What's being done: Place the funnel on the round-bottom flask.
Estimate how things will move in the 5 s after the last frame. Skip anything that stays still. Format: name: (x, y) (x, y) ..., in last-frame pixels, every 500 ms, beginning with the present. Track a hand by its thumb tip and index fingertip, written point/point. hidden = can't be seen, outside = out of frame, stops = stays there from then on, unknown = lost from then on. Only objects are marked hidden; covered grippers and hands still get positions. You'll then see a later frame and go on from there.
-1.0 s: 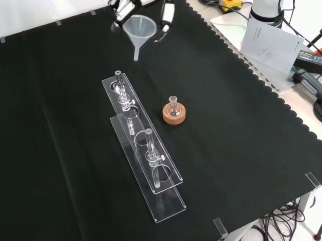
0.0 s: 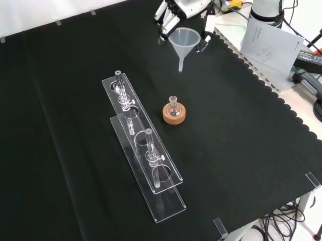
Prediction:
translucent plastic funnel: (184, 44) (182, 57) (180, 70) (177, 76) (176, 78) (176, 79) (175, 79) (175, 80) (174, 81) (173, 83) (173, 85)
five-fingered robot hand: (198, 50)/(162, 42) (196, 63)/(161, 56) (194, 76)/(160, 70) (191, 81)/(156, 76) (190, 83)/(156, 79) (189, 85)/(156, 81) (188, 85)/(155, 81) (187, 86)/(155, 82) (186, 88)/(154, 84) (185, 90)/(154, 86) (185, 91)/(153, 88)

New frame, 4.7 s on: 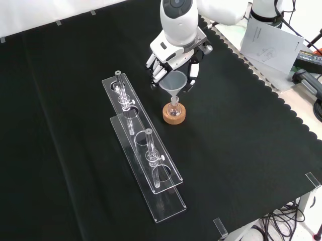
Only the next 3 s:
five-fingered robot hand: (185, 90)/(153, 87) (184, 92)/(153, 89) (188, 93)/(153, 91) (194, 93)/(153, 93) (198, 92)/(155, 91) (200, 90)/(154, 89) (201, 90)/(154, 89)

